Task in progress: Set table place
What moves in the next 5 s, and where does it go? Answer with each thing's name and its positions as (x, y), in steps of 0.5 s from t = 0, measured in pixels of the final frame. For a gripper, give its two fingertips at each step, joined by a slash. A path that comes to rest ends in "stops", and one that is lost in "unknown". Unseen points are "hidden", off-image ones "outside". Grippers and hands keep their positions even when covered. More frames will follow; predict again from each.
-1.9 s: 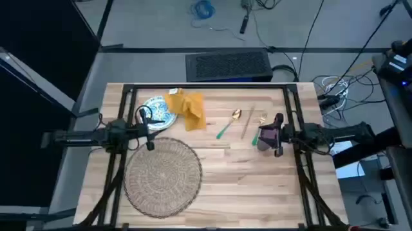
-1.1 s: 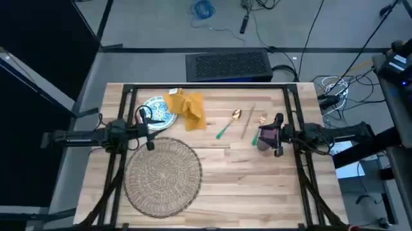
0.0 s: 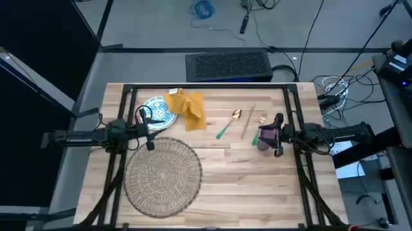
left gripper: (165, 121)/(166, 128) (165, 121)/(166, 128) (165, 121)/(166, 128) (164, 118)/(165, 125) (157, 104)/(160, 110) (155, 87)/(159, 94) (155, 78)/(159, 85) (157, 86)/(160, 94) (160, 98)/(161, 107) (161, 108)/(161, 119) (160, 113)/(159, 128)
right gripper: (258, 127)/(259, 137) (258, 127)/(259, 137) (258, 127)/(259, 137) (260, 125)/(261, 135) (271, 113)/(271, 124) (277, 101)/(276, 113) (270, 100)/(267, 111) (258, 104)/(255, 115) (246, 110)/(243, 120) (234, 117)/(232, 128) (226, 127)/(226, 140)

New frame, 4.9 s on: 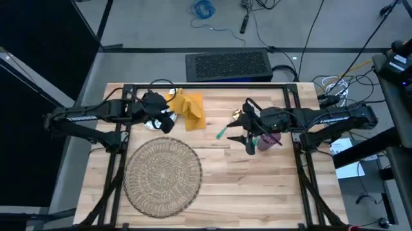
round woven placemat: (163, 177) (163, 177) (163, 177) (163, 177) (163, 177) (163, 177) (166, 179) (173, 185) (178, 188) stops
left gripper: (160, 112)/(159, 128) (159, 115)/(158, 131) (159, 118)/(157, 135) (154, 127)/(151, 142) (149, 135)/(144, 149) (148, 140)/(144, 149) (151, 144)/(148, 150) (157, 148)/(155, 152) (163, 147)/(160, 154) (164, 142)/(159, 155) (162, 154)/(157, 165)
right gripper: (227, 126)/(227, 138) (223, 134)/(225, 146) (220, 142)/(224, 154) (216, 138)/(220, 150) (216, 131)/(218, 142) stops

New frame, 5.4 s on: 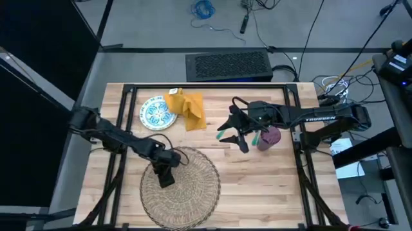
round woven placemat: (180, 188) (181, 188) (187, 184) (200, 179) (211, 177) stops
left gripper: (162, 164)/(156, 174) (167, 166)/(163, 173) (176, 161)/(173, 167) (189, 157)/(186, 163) (200, 155)/(197, 161) (195, 145)/(192, 152) (186, 117)/(185, 122) (173, 101)/(173, 105) (168, 101)/(167, 105) (162, 109)/(162, 116) (156, 112)/(156, 122)
right gripper: (216, 130)/(219, 141) (221, 130)/(223, 141) (223, 132)/(227, 143) (225, 135)/(228, 145) (226, 136)/(229, 147) (226, 133)/(229, 144) (226, 129)/(228, 141) (226, 117)/(226, 126) (221, 104)/(219, 111) (212, 110)/(209, 116) (210, 113)/(208, 120)

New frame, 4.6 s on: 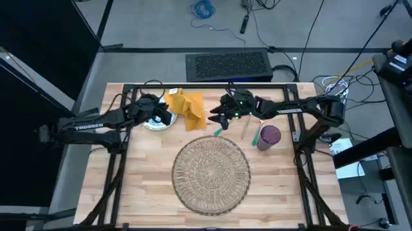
blue and white patterned plate: (158, 113) (158, 113) (159, 115) (160, 116) (162, 119) stops
left gripper: (160, 111)/(160, 119) (154, 112)/(154, 123) (157, 117)/(157, 126) (159, 123)/(159, 128) (162, 126)/(161, 130) (160, 124)/(159, 129) (151, 119)/(152, 124) (147, 113)/(148, 119) stops
right gripper: (210, 112)/(207, 118) (210, 114)/(209, 121) (211, 113)/(210, 120) (212, 112)/(211, 119) (213, 111)/(213, 118) (214, 110)/(214, 118) (214, 112)/(214, 119) (214, 114)/(214, 121) (214, 115)/(214, 123) stops

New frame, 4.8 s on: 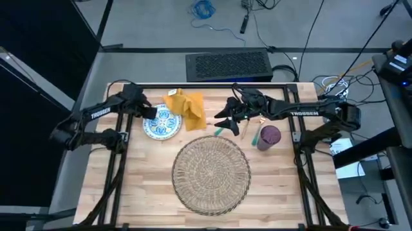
blue and white patterned plate: (162, 122) (161, 123) (160, 124) (159, 124) (159, 124) (159, 124) (159, 124) (166, 127) (175, 130) stops
left gripper: (147, 113)/(148, 118) (146, 113)/(148, 118) (145, 113)/(147, 118) (145, 113)/(147, 118) (146, 115)/(147, 119) (147, 117)/(148, 121) (151, 122)/(153, 125) (160, 126)/(161, 129) (168, 127)/(168, 130) (165, 118)/(163, 124) (164, 112)/(157, 124)
right gripper: (214, 117)/(214, 125) (214, 117)/(214, 125) (214, 117)/(214, 125) (214, 117)/(214, 125) (214, 118)/(214, 126) (214, 119)/(214, 127) (213, 120)/(214, 128) (213, 121)/(214, 129) (213, 120)/(214, 129) (210, 122)/(211, 129) (199, 130)/(200, 134)

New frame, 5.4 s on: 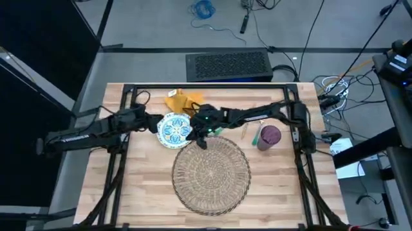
blue and white patterned plate: (176, 130) (176, 130) (176, 130) (177, 130) (177, 128) (177, 127) (178, 127) (178, 126) (179, 126) (180, 137) (182, 149)
left gripper: (164, 116)/(154, 129) (161, 118)/(154, 131) (161, 121)/(155, 132) (161, 122)/(157, 132) (161, 122)/(157, 132) (162, 122)/(159, 132) (165, 122)/(161, 132) (168, 122)/(164, 130) (169, 122)/(166, 127) (170, 130)/(168, 134) (171, 139)/(169, 141)
right gripper: (187, 136)/(187, 140) (191, 130)/(191, 133) (194, 127)/(194, 131) (194, 127)/(194, 130) (194, 128)/(194, 131) (194, 128)/(194, 131) (194, 129)/(194, 132) (193, 129)/(192, 132) (192, 121)/(191, 126) (214, 105)/(212, 111) (236, 88)/(232, 97)

